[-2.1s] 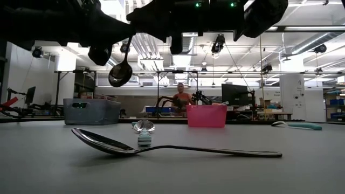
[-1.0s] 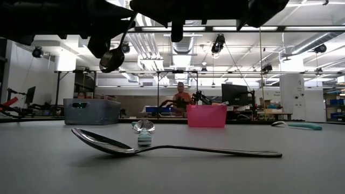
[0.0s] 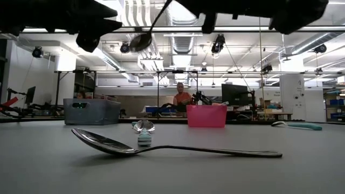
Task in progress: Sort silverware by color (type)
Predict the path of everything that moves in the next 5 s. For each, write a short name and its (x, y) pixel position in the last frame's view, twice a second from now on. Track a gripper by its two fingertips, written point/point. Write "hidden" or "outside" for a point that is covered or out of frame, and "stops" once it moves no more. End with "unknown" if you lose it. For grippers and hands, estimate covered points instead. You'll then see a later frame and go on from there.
dark metal spoon: (150, 30) (151, 22) (151, 22) (151, 24) (146, 31) (138, 42) (133, 52) (136, 54) (138, 50) (141, 54) (145, 57)
robot's left gripper: (120, 24)/(116, 14) (128, 33)/(125, 24) (143, 44)/(142, 35) (148, 39)/(148, 39) (140, 50)/(140, 50) (113, 59)/(113, 59) (106, 54)/(106, 54) (107, 57)/(107, 57) (107, 54)/(107, 54) (112, 50)/(112, 50) (112, 50)/(111, 49)
robot's right gripper: outside outside outside outside (170, 15)/(174, 21) (183, 37)/(189, 44) (157, 24)/(163, 29) (132, 39)/(138, 40) (138, 54)/(143, 54) (139, 57)/(140, 56) (140, 59)/(140, 59)

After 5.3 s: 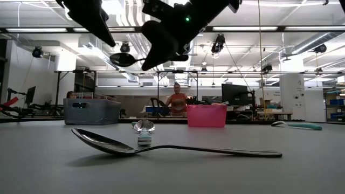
dark metal spoon: (147, 59) (151, 34) (151, 16) (136, 22) (128, 25) (131, 21) (131, 21) (130, 21) (122, 21) (115, 25) (107, 45)
robot's left gripper: (112, 45)/(111, 44) (110, 20)/(110, 18) outside outside outside (126, 22)/(129, 18) (135, 23)/(140, 23) (139, 17)/(139, 17) (130, 10)/(130, 10) (120, 13)/(120, 13) (101, 63)/(101, 63)
robot's right gripper: (144, 68)/(144, 68) (147, 50)/(147, 50) (152, 13)/(152, 13) (141, 0)/(141, 0) (125, 5)/(125, 5) outside (135, 2)/(135, 2) (134, 4)/(135, 4) (132, 3)/(138, 10) (154, 12)/(161, 16) (195, 60)/(197, 58)

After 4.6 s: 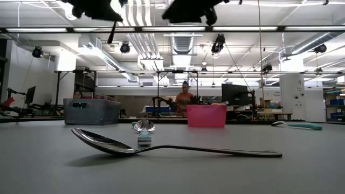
dark metal spoon: (114, 26) (106, 49) (98, 73) (96, 87) (99, 93) (99, 97) (97, 98) (95, 101) (93, 103) hidden hidden
robot's left gripper: (121, 20)/(121, 20) (95, 69)/(95, 69) (88, 89)/(88, 89) (95, 91)/(95, 91) (97, 97)/(97, 97) (96, 101)/(96, 101) (94, 102)/(94, 101) (92, 102)/(92, 102) (89, 110)/(89, 110) (89, 117)/(90, 118) (90, 118)/(91, 118)
robot's right gripper: (162, 18)/(168, 22) (196, 62)/(197, 60) (192, 61)/(193, 59) stops

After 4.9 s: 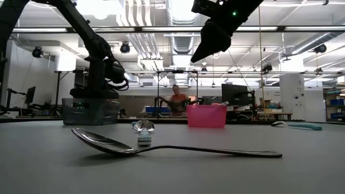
silver metal spoon: hidden hidden hidden hidden hidden hidden hidden hidden hidden (335, 125) (307, 93)
robot's left gripper: (90, 118)/(91, 118) (89, 115)/(92, 115) (115, 80)/(117, 79) (130, 52)/(131, 50) (130, 32)/(129, 28) (125, 19)/(123, 13) (123, 9)/(120, 3) (123, 11)/(120, 5) (123, 11)/(120, 5) (123, 11)/(120, 5) (125, 14)/(123, 8)
robot's right gripper: (192, 61)/(193, 59) (192, 61)/(193, 59) (194, 64)/(197, 63) (191, 61)/(196, 68) (238, 78)/(246, 86) (324, 89)/(329, 93) outside outside outside outside (331, 98)/(332, 98)

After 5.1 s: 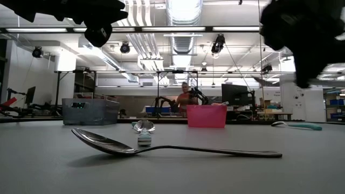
silver metal spoon: (299, 84) (227, 65) (184, 49) (178, 44) (177, 52) (189, 68) (200, 81) (205, 87) (213, 95) (210, 98) (207, 101)
robot's left gripper: (125, 14)/(123, 8) (128, 27)/(126, 21) (136, 36)/(135, 31) (138, 37)/(136, 29) (135, 48)/(133, 40) (133, 50)/(132, 43) (137, 25)/(139, 23) (123, 22)/(124, 23) (117, 24)/(120, 27) stops
robot's right gripper: (307, 86)/(307, 87) (226, 63)/(226, 64) (178, 53)/(179, 53) (178, 49)/(179, 49) (171, 52)/(172, 52) (187, 71)/(187, 71) (198, 83)/(199, 83) (206, 89)/(207, 89) (211, 98)/(212, 98) (207, 102)/(208, 102) (204, 103)/(205, 103)

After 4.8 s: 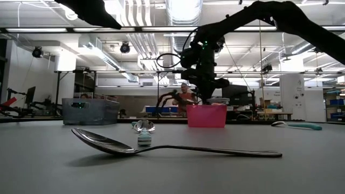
robot's left gripper: (117, 24)/(120, 27) (117, 24)/(120, 27) (117, 24)/(120, 27) (117, 24)/(120, 27) (117, 24)/(120, 27) (117, 24)/(120, 27) (117, 25)/(120, 27) (113, 31)/(117, 33) (115, 39)/(117, 36) (123, 55)/(126, 52) (135, 65)/(140, 62)
robot's right gripper: (205, 103)/(206, 103) (203, 105)/(203, 105) (201, 105)/(202, 105) (207, 102)/(208, 102) (208, 107)/(209, 107) (206, 107)/(208, 108) (199, 97)/(201, 98) (178, 80)/(180, 81) (161, 62)/(163, 63) (169, 50)/(170, 51) (186, 43)/(186, 43)

